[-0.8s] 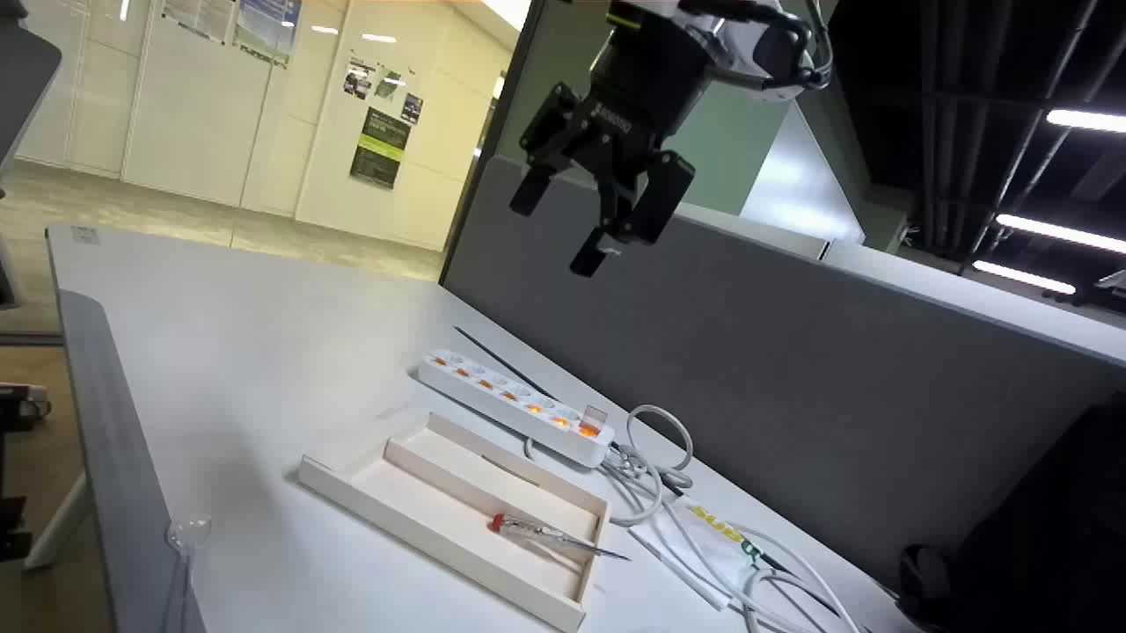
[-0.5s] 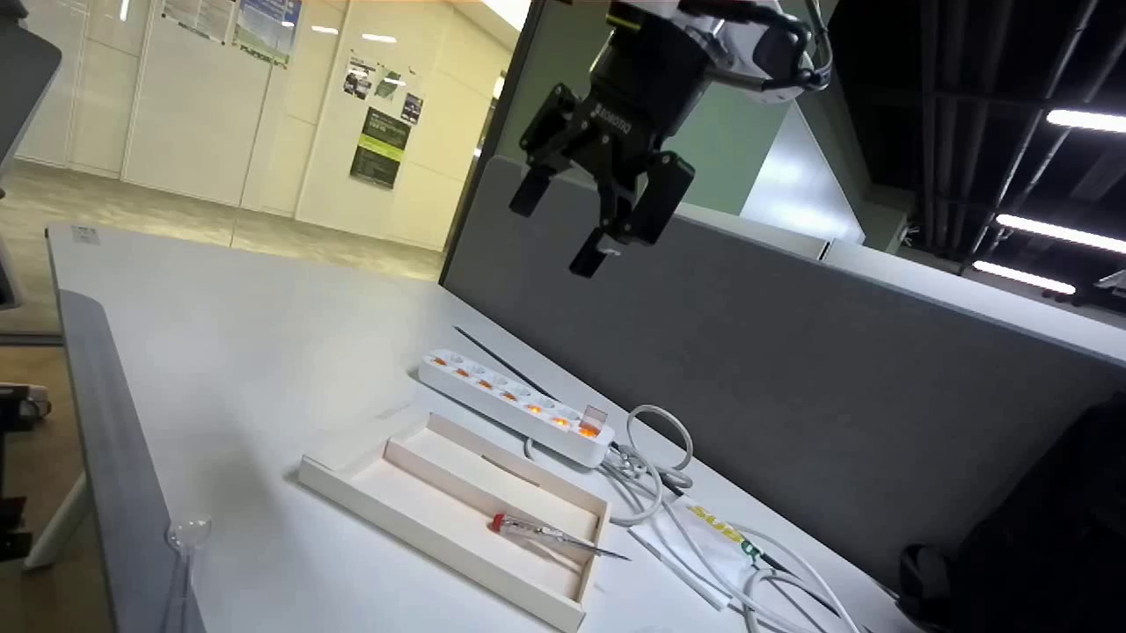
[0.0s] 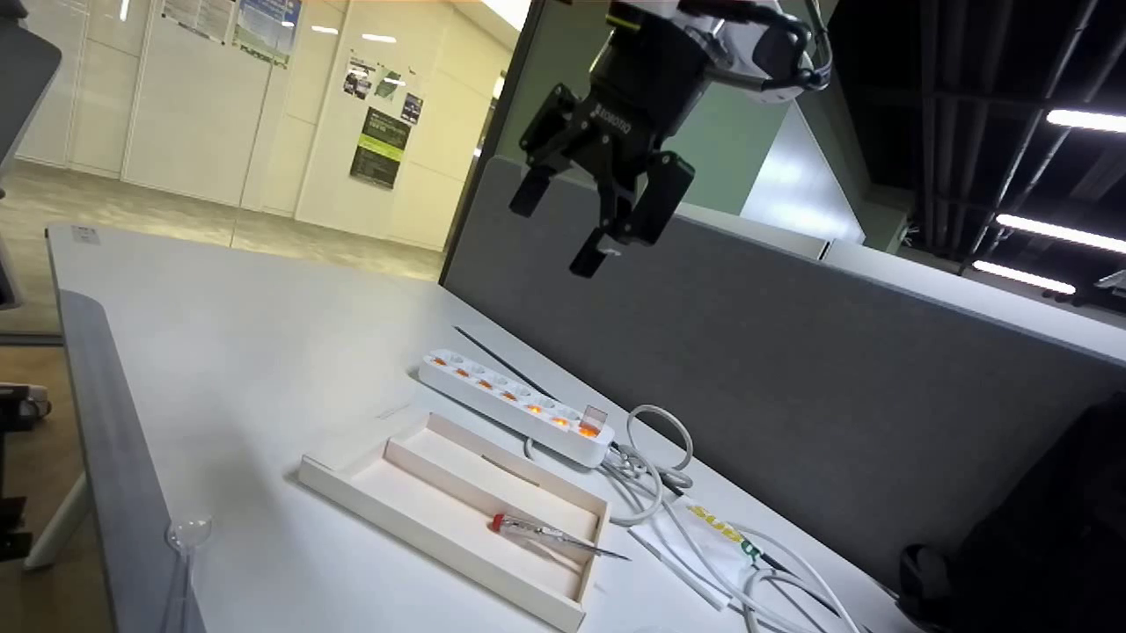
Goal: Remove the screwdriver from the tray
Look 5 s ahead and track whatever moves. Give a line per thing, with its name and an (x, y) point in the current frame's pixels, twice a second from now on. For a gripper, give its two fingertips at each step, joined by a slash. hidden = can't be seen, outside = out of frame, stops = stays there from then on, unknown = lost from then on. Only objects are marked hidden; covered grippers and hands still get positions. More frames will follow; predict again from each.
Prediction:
clear screwdriver with red cap: (551, 536) (551, 536) (551, 536) (551, 536) (551, 536) (551, 536) (551, 536) (551, 534) (552, 533) (557, 533) (641, 556)
gripper: (580, 272)/(523, 216) (651, 342)/(591, 287) (634, 455)/(581, 396) (611, 496)/(568, 433) (630, 514)/(584, 448) (659, 562)/(616, 491) (654, 591)/(617, 522) (637, 587)/(613, 535) (618, 553)/(610, 531) (621, 546)/(617, 533) (736, 550)/(730, 535)

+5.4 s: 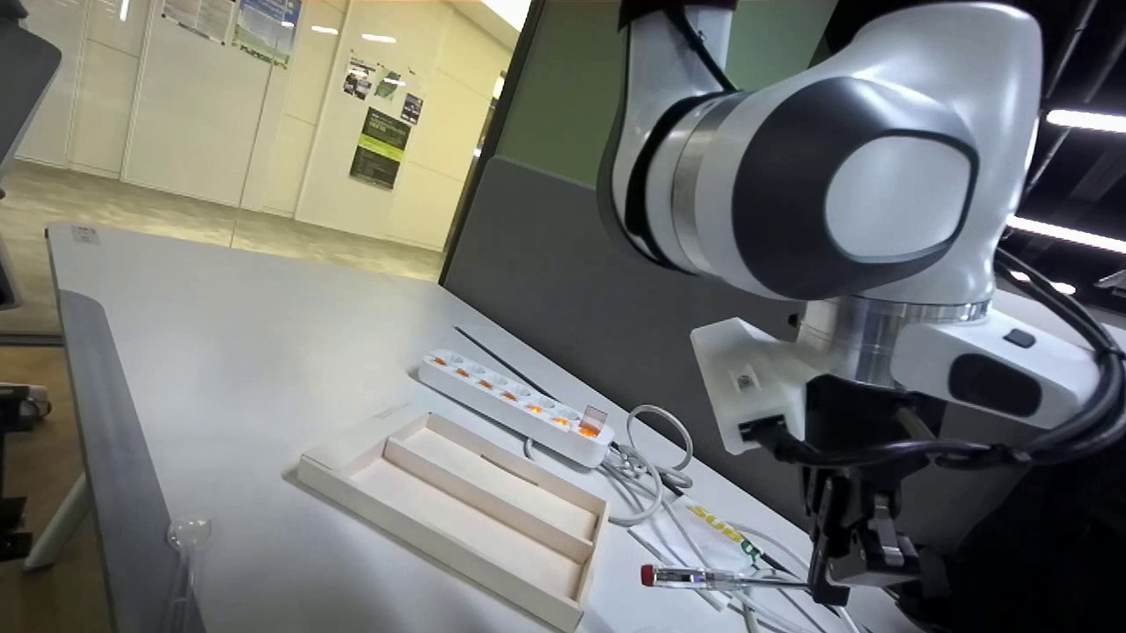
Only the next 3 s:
clear screwdriver with red cap: (725, 578) (707, 606) (700, 631) hidden hidden hidden hidden
gripper: (833, 606)/(824, 587) outside/(800, 624) outside outside outside outside outside

